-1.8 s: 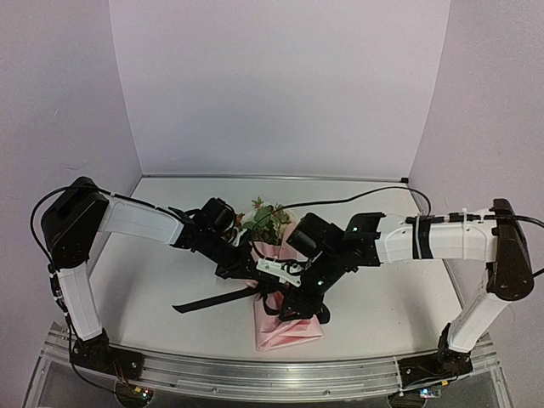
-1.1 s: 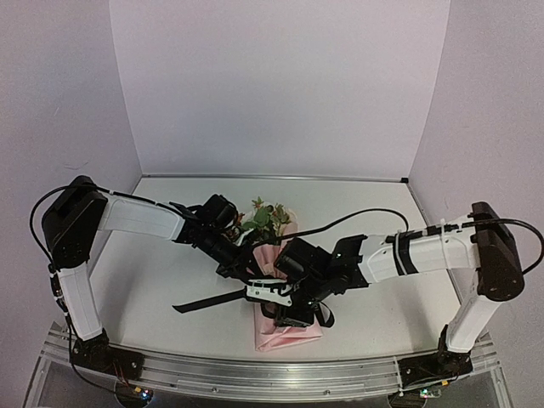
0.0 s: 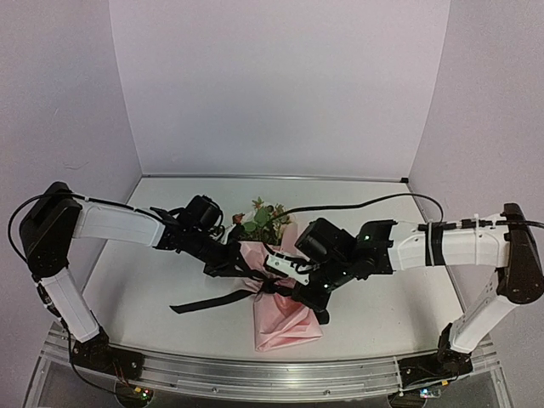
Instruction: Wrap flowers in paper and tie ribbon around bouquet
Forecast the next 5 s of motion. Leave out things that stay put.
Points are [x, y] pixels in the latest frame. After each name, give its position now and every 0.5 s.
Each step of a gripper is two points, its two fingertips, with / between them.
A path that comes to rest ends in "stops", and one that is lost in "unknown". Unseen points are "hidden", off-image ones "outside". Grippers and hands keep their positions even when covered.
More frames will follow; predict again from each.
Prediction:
flower bouquet in pink paper: [273, 276] [272, 275] [269, 275] [265, 276] [261, 275] [263, 270] [264, 265] [264, 266] stops
black ribbon: [252, 292] [256, 288] [254, 285] [248, 286] [243, 286] [244, 281] [246, 276] stops
left gripper: [253, 272]/[252, 276] [238, 271]/[236, 275] [225, 261]/[224, 264] [211, 266]/[210, 270] [199, 269]/[198, 273] [198, 265]/[198, 269] [198, 261]/[197, 264] [197, 260]/[196, 263] [195, 261]/[194, 264] [195, 262]/[194, 266] [196, 257]/[195, 260]
right gripper: [292, 292]/[296, 298] [305, 280]/[309, 286] [305, 287]/[309, 294] [302, 290]/[307, 296] [300, 290]/[304, 295] [301, 279]/[305, 285] [303, 269]/[305, 275] [303, 271]/[306, 277] [306, 273]/[308, 279] stops

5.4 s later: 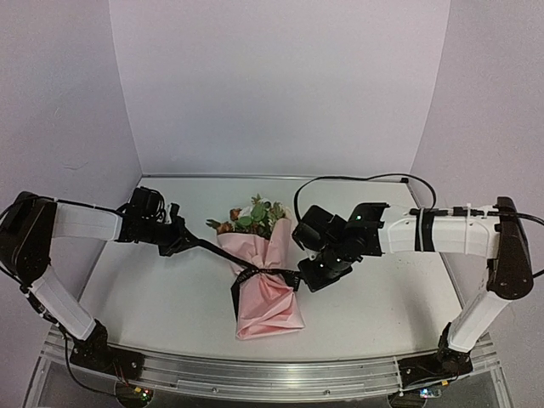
flower bouquet in pink paper: [260, 265] [259, 267] [259, 267] [259, 267] [261, 266] [258, 265] [255, 265] [252, 264] [250, 263] stops
black ribbon: [246, 269] [252, 269] [258, 270] [258, 267] [261, 266] [259, 266] [255, 270] [253, 271] stops
left gripper: [201, 241]/[200, 244] [210, 241]/[208, 246] [214, 254]/[207, 262] [230, 268]/[230, 279] [245, 270]/[239, 286] [242, 267]/[237, 282] [235, 263]/[229, 279] [231, 261]/[225, 275] [228, 259]/[224, 272] stops
right gripper: [298, 271]/[302, 277] [276, 272]/[283, 280] [293, 251]/[300, 257] [286, 237]/[293, 243] [285, 237]/[292, 242] [283, 240]/[290, 247] [278, 265]/[285, 274] [281, 276]/[290, 288] [290, 279]/[301, 292] [297, 281]/[311, 295] [279, 288]/[295, 302]

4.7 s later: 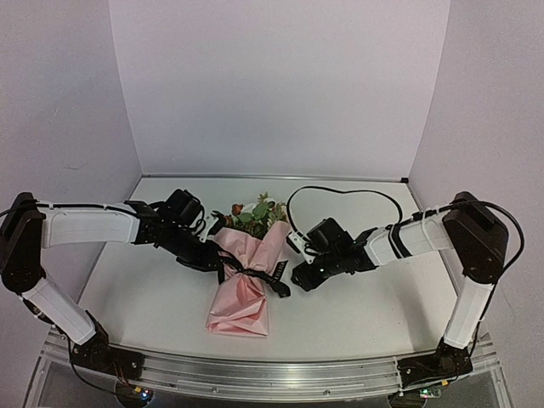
black ribbon: [252, 272] [251, 273] [246, 273] [246, 273] [245, 272] [245, 272] [244, 267] [242, 262] [242, 259] [242, 262] [243, 265]
left gripper: [226, 258]/[223, 269] [226, 258]/[223, 269] [226, 257]/[223, 269] [224, 257]/[221, 269] [223, 257]/[219, 269] [221, 258]/[217, 269] [218, 259]/[213, 272] [214, 261]/[209, 275] stops
right gripper: [292, 277]/[304, 290] [273, 294]/[291, 309] [265, 280]/[279, 294] [266, 287]/[281, 302] [268, 294]/[283, 310] [269, 300]/[286, 318] [268, 281]/[281, 295] [268, 262]/[277, 273] [269, 248]/[275, 256] [276, 247]/[283, 256] [283, 246]/[291, 257]

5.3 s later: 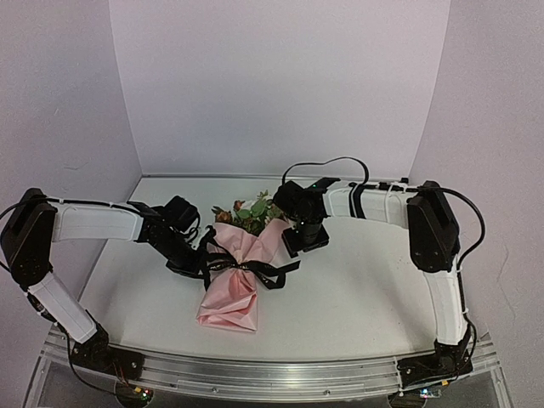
flower bouquet in pink paper: [240, 261] [240, 261] [241, 263] [244, 268] [246, 272] [239, 274] [235, 275] stops
black ribbon: [244, 266] [244, 266] [246, 270] [251, 278] [254, 285] [247, 284] [243, 283] [241, 285] [240, 284] [244, 283] [243, 281]
left gripper: [212, 263]/[207, 278] [213, 264]/[208, 279] [214, 272]/[210, 285] [216, 285]/[211, 297] [216, 294]/[211, 304] [208, 279]/[202, 290] [205, 272]/[199, 285] [205, 272]/[200, 285] [205, 272]/[200, 285] [206, 271]/[200, 283] [201, 274]/[194, 287]
right gripper: [286, 246]/[295, 257] [282, 259]/[294, 264] [290, 273]/[306, 274] [308, 286]/[328, 288] [320, 297]/[345, 298] [293, 288]/[312, 291] [273, 288]/[292, 293] [263, 298]/[280, 305] [255, 292]/[273, 299] [260, 287]/[279, 295] [274, 282]/[292, 291]

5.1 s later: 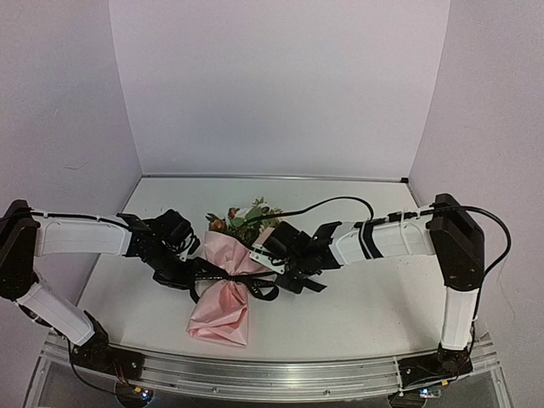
flower bouquet in pink paper: [233, 272] [233, 269] [235, 267] [237, 267] [239, 266] [241, 266] [241, 265] [240, 264] [240, 263] [241, 263] [248, 263]
left gripper: [200, 275]/[193, 288] [204, 268]/[194, 278] [205, 271]/[194, 281] [206, 273]/[197, 283] [208, 269]/[201, 278] [211, 265]/[205, 272] [216, 264]/[210, 271] [223, 266]/[218, 274] [226, 264]/[221, 274] [211, 252]/[206, 269] [211, 257]/[203, 274]
right gripper: [277, 280]/[295, 291] [282, 278]/[300, 289] [286, 274]/[304, 286] [286, 272]/[302, 285] [285, 273]/[297, 286] [284, 273]/[292, 287] [281, 274]/[288, 289] [278, 275]/[284, 291] [276, 276]/[282, 293] [281, 274]/[287, 291] [288, 272]/[295, 290]

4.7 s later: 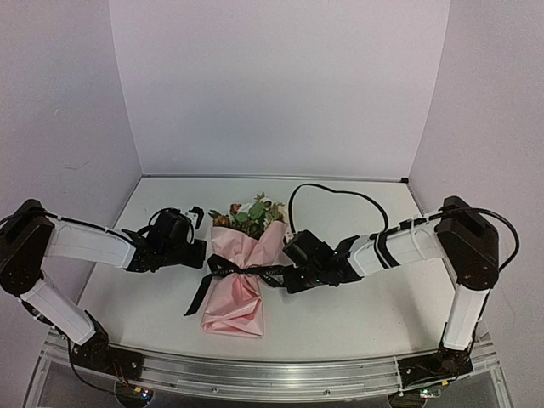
flower bouquet in pink paper: [241, 263] [251, 263] [255, 263] [256, 263] [257, 263] [259, 263] [258, 263] [255, 263] [252, 265] stops
left gripper: [206, 247]/[201, 267] [214, 261]/[204, 277] [224, 269]/[209, 284] [232, 269]/[214, 285] [221, 262]/[211, 280] [214, 261]/[207, 278] [206, 262]/[201, 274] [199, 260]/[195, 268] [193, 256]/[190, 261] [189, 233]/[195, 245] [176, 193]/[190, 208]
right gripper: [283, 273]/[289, 291] [291, 272]/[298, 290] [295, 271]/[302, 288] [297, 269]/[303, 286] [302, 270]/[309, 288] [307, 271]/[315, 289] [306, 276]/[314, 293] [304, 280]/[312, 296] [301, 284]/[308, 299] [301, 277]/[308, 300] [333, 248]/[337, 276]

